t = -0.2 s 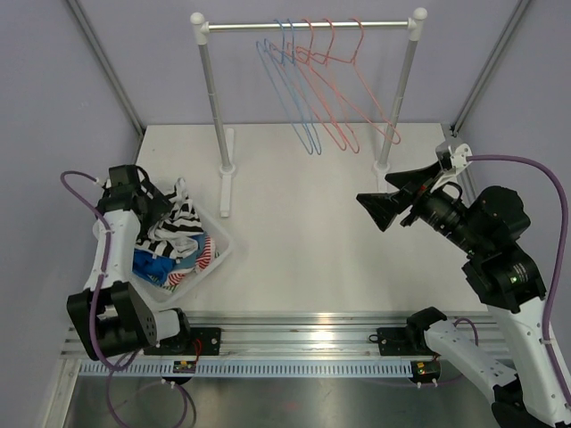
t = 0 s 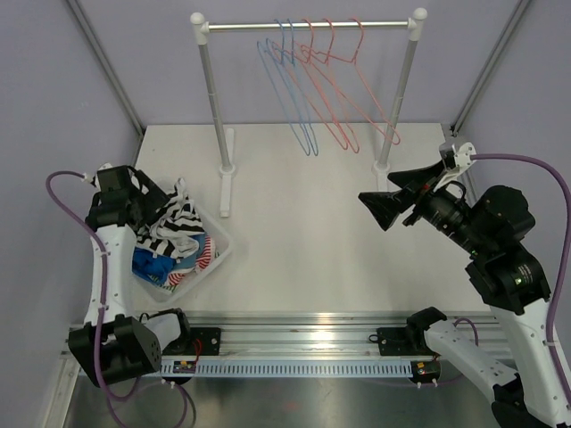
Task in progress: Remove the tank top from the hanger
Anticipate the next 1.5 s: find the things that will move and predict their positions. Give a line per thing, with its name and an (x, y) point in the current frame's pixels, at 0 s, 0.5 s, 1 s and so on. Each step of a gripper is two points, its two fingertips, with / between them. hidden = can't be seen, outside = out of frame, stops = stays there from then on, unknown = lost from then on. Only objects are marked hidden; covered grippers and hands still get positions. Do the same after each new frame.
robot's left gripper: (139, 223)/(163, 200) (136, 212)/(172, 198) (129, 242)/(168, 234) (128, 246)/(166, 238)
robot's right gripper: (361, 192)/(388, 174) (381, 188)/(415, 186) (423, 213)/(465, 216) (433, 217)/(475, 221)

